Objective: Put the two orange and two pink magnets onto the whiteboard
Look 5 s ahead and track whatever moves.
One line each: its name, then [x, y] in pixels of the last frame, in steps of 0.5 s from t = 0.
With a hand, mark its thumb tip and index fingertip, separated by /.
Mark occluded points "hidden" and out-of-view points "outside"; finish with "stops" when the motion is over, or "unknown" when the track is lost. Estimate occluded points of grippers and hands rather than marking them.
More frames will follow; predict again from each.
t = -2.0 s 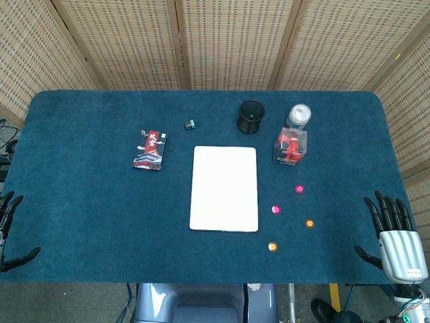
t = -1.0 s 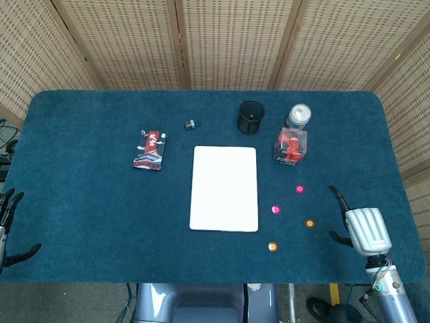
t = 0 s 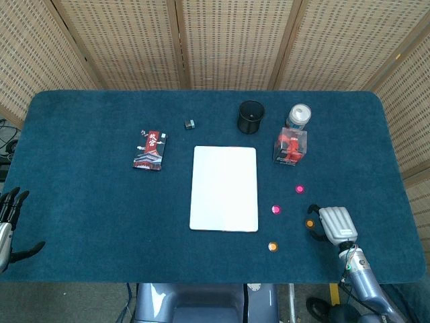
orange round magnet: [310, 223] [310, 223] [310, 223] [309, 223] [310, 224] [303, 222] [275, 215] [235, 212] [221, 215] stops
right robot hand: [310, 231]/[309, 212] [309, 230]/[309, 214] [309, 229]/[307, 217] [308, 228]/[308, 219] [310, 228]/[309, 220] [303, 226]/[303, 217] [277, 220]/[274, 209] [239, 218]/[232, 200] [234, 224]/[224, 198] [261, 245]/[251, 222] [273, 257]/[264, 238]

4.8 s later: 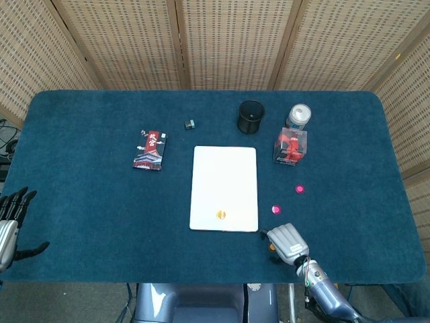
orange round magnet: [273, 247] [273, 247] [273, 247] [273, 247] [272, 247] [264, 239] [249, 219] [242, 209] stops
right robot hand: [272, 258]/[263, 237] [274, 255]/[267, 239] [274, 253]/[270, 241] [274, 252]/[270, 243] [274, 252]/[271, 243] [267, 244]/[264, 234] [251, 225]/[248, 213] [244, 218]/[240, 197] [259, 216]/[254, 193] [279, 215]/[276, 195] [279, 215]/[276, 200]

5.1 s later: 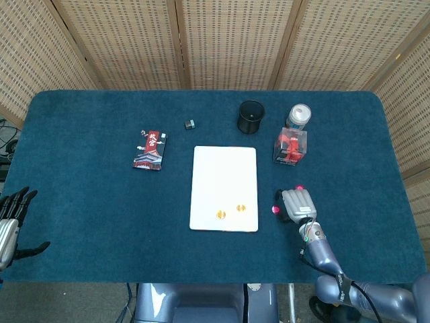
pink round magnet: [276, 210] [276, 210] [276, 210] [276, 211] [268, 207] [239, 202] [214, 202] [208, 203] stops
right robot hand: [279, 215]/[276, 201] [276, 216]/[273, 203] [276, 215]/[274, 205] [277, 216]/[276, 207] [270, 213]/[268, 202] [240, 208]/[238, 196] [215, 208]/[213, 196] [221, 204]/[218, 187] [262, 192]/[262, 175] [283, 195]/[283, 179] [294, 196]/[294, 182]

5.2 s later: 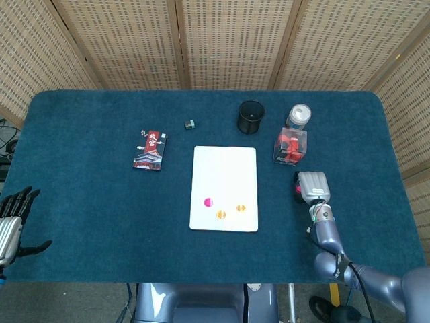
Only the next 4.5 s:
pink round magnet: [300, 189] [300, 189] [298, 191] [287, 190] [259, 185] [235, 194] [230, 194] stops
right robot hand: [296, 195]/[295, 182] [298, 195]/[298, 184] [299, 196]/[300, 186] [288, 195]/[289, 185] [260, 191]/[261, 180] [237, 199]/[236, 187] [232, 200]/[231, 188] [232, 200]/[229, 175] [246, 198]/[241, 169] [306, 208]/[307, 171]

